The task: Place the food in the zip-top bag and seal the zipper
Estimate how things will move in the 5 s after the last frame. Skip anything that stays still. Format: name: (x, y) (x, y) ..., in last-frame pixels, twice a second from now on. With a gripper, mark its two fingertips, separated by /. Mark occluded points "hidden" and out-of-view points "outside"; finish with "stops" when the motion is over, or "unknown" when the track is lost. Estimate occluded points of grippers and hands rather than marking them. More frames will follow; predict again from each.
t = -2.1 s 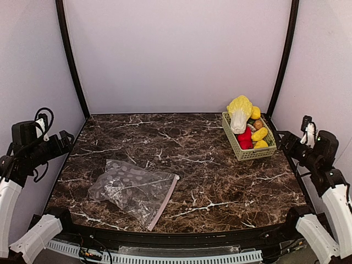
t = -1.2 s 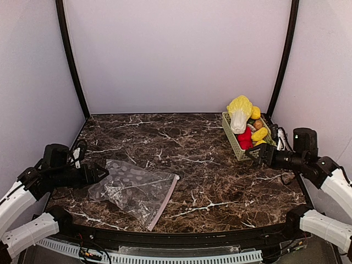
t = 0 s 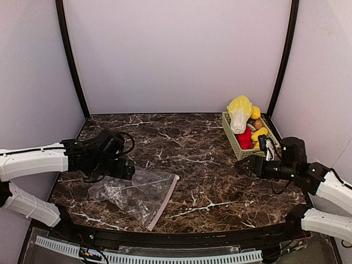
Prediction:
clear zip-top bag with pink zipper: (135, 190) (137, 186) (139, 183) (142, 178) (144, 173) (147, 169) (158, 168) (171, 168) (175, 169) (171, 175) (169, 178)
left gripper: (134, 174)/(135, 170) (132, 171)/(132, 167) (130, 166)/(130, 164) (130, 162)/(130, 160) (129, 157)/(129, 155) (128, 152)/(128, 150) (126, 148)/(126, 145) (123, 143)/(123, 140) (151, 150)/(151, 137) (164, 161)/(170, 141) (167, 165)/(173, 149)
right gripper: (235, 166)/(235, 163) (230, 166)/(230, 163) (224, 167)/(224, 164) (214, 167)/(215, 164) (207, 166)/(207, 163) (199, 165)/(199, 162) (200, 161)/(200, 159) (203, 156)/(203, 154) (195, 161)/(195, 159) (184, 166)/(184, 164) (181, 168)/(181, 165)

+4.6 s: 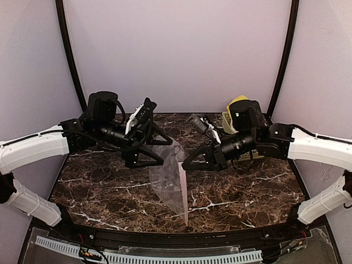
clear zip-top bag with pink zipper: (170, 177) (168, 178) (166, 179) (165, 180) (165, 180) (166, 179) (164, 178) (157, 174) (150, 166) (144, 160) (144, 156)
left gripper: (163, 163)/(172, 142) (167, 165)/(173, 151) (172, 167)/(174, 159) (175, 169)/(175, 166) (176, 168)/(176, 165) (176, 166)/(176, 164) (173, 165)/(174, 162) (164, 152)/(164, 150) (153, 139)/(153, 136) (143, 128)/(143, 125) (142, 123)/(142, 121)
right gripper: (182, 167)/(182, 164) (181, 168)/(181, 166) (179, 169)/(179, 167) (178, 170)/(178, 168) (178, 169)/(178, 167) (177, 168)/(177, 166) (174, 166)/(174, 164) (169, 166)/(169, 164) (168, 173)/(168, 170) (171, 183)/(171, 181) (176, 186)/(178, 181)

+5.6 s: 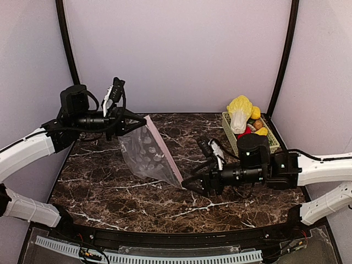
clear zip-top bag with pink zipper: (149, 153) (154, 168) (156, 175) (155, 175) (175, 162) (195, 149) (205, 151) (203, 159) (195, 161) (190, 160) (190, 160)
left gripper: (146, 123)/(146, 120) (156, 137)/(156, 135) (160, 144)/(160, 141) (161, 144)/(161, 142) (159, 139)/(157, 132) (158, 134)/(153, 122) (163, 138)/(158, 126) (174, 148)/(169, 139) (178, 154)/(175, 150) (172, 155)/(171, 152) (173, 159)/(173, 157)
right gripper: (182, 184)/(190, 172) (179, 179)/(183, 172) (175, 176)/(177, 171) (174, 173)/(174, 170) (194, 161)/(194, 158) (214, 148)/(214, 146) (206, 153)/(206, 150) (184, 161)/(184, 158) (175, 161)/(175, 158) stops

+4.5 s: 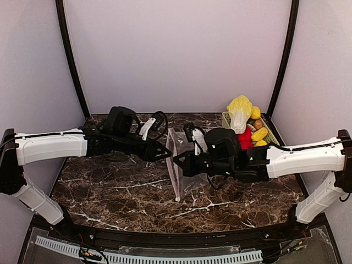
clear zip-top bag with pink zipper: (190, 160) (190, 160) (177, 146) (173, 146) (173, 150) (174, 152) (177, 151) (179, 151) (181, 153) (180, 153) (178, 153)
left gripper: (172, 155)/(171, 152) (173, 159)/(173, 157) (159, 140)/(159, 138) (159, 140)/(158, 138) (166, 152)/(165, 150) (172, 162)/(172, 160) (175, 167)/(175, 164) (173, 165)/(173, 162) (174, 160)/(173, 158) (180, 167)/(180, 164) (176, 168)/(175, 165)
right gripper: (173, 160)/(173, 158) (175, 158)/(175, 156) (186, 152)/(186, 150) (191, 154)/(192, 152) (186, 158)/(187, 156) (184, 160)/(185, 158) (188, 158)/(189, 155) (188, 159)/(189, 156) (190, 164)/(191, 162) (188, 162)/(189, 160) (181, 161)/(182, 159)

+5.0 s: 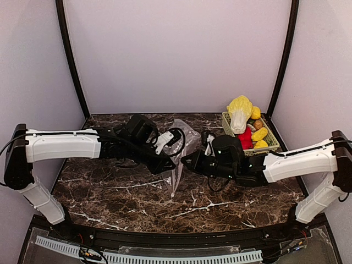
clear zip-top bag with pink zipper: (178, 153) (176, 151) (174, 158) (174, 154) (173, 153) (174, 153) (175, 153) (175, 153) (175, 153) (175, 152) (172, 146)
yellow and white napa cabbage: (239, 113) (239, 113) (239, 113) (239, 113) (239, 113) (239, 113) (239, 113) (239, 113) (240, 113) (248, 89) (228, 109)
left gripper: (175, 168)/(175, 165) (171, 162)/(171, 160) (169, 156)/(169, 154) (169, 158)/(169, 156) (169, 159)/(169, 157) (170, 160)/(170, 158) (171, 161)/(171, 159) (171, 161)/(171, 159) (171, 161)/(171, 159) (171, 160)/(171, 157) (166, 150)/(166, 148)
right gripper: (181, 161)/(181, 158) (183, 162)/(183, 160) (195, 169)/(195, 167) (191, 167)/(191, 164) (212, 149)/(213, 146) (228, 134)/(230, 127) (232, 124)/(235, 113) (233, 120)/(236, 109) (234, 119)/(237, 110) (243, 97)/(245, 89) (230, 122)/(234, 116)

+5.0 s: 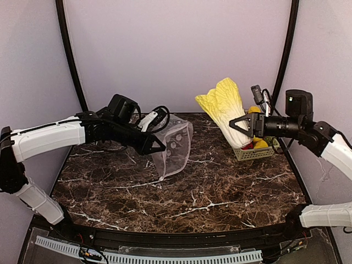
clear zip-top bag with pink zipper: (172, 145) (173, 148) (172, 151) (168, 152) (167, 150) (165, 153) (161, 158) (161, 160) (163, 159) stops
yellow and white napa cabbage: (227, 111) (204, 150) (189, 160) (194, 154) (200, 154) (198, 161) (192, 172) (191, 172) (190, 167) (188, 160) (182, 157)
left gripper: (166, 150)/(166, 147) (169, 151)/(168, 149) (169, 152)/(169, 150) (171, 152)/(171, 150) (173, 155)/(173, 152) (174, 155)/(174, 153) (174, 155)/(174, 153) (174, 156)/(174, 154) (175, 158)/(175, 156) (176, 160)/(176, 158) (176, 161)/(176, 159)
right gripper: (229, 124)/(233, 118) (217, 166)/(222, 158) (201, 174)/(207, 166) (201, 168)/(207, 160) (204, 167)/(210, 160) (202, 175)/(208, 166) (197, 187)/(204, 176) (194, 186)/(200, 176) (190, 179)/(196, 168) (186, 170)/(191, 160) (179, 168)/(184, 158)

